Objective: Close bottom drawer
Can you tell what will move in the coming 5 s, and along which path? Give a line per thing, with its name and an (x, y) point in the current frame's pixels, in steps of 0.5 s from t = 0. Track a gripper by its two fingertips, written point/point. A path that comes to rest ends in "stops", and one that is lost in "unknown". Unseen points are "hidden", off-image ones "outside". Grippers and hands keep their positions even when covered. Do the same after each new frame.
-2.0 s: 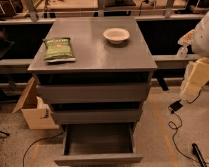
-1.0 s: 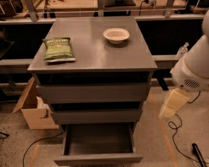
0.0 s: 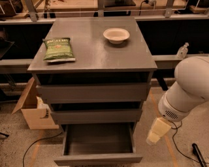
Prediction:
robot gripper: (151, 144)/(147, 141) (143, 150)/(140, 147) (136, 154)/(134, 151) (132, 160)/(130, 157) (131, 163)/(128, 161) (130, 166)/(128, 166) (132, 166)/(129, 166) (130, 166)/(128, 166) (129, 166)/(127, 166) stops

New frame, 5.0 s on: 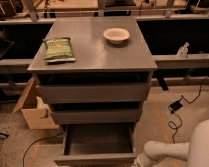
gray drawer: (98, 144) (98, 144) (98, 144) (98, 144) (98, 143) (98, 142) (98, 140) (98, 137) (98, 134) (98, 131) (98, 130)
robot gripper: (127, 166)/(125, 166) (124, 166)/(122, 166) (122, 166)/(120, 166) (120, 166)/(118, 166) (119, 165)/(117, 163) (118, 163)/(116, 160) (117, 159)/(115, 156) (116, 154)/(115, 151) (115, 148)/(114, 145) (114, 143)/(113, 140) (114, 140)/(113, 137)

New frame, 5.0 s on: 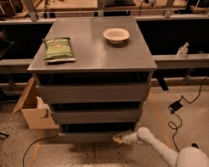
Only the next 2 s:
robot gripper: (114, 140)/(113, 137) (114, 137)/(113, 135) (114, 135)/(112, 133) (115, 137)/(114, 134) (120, 141)/(119, 138)

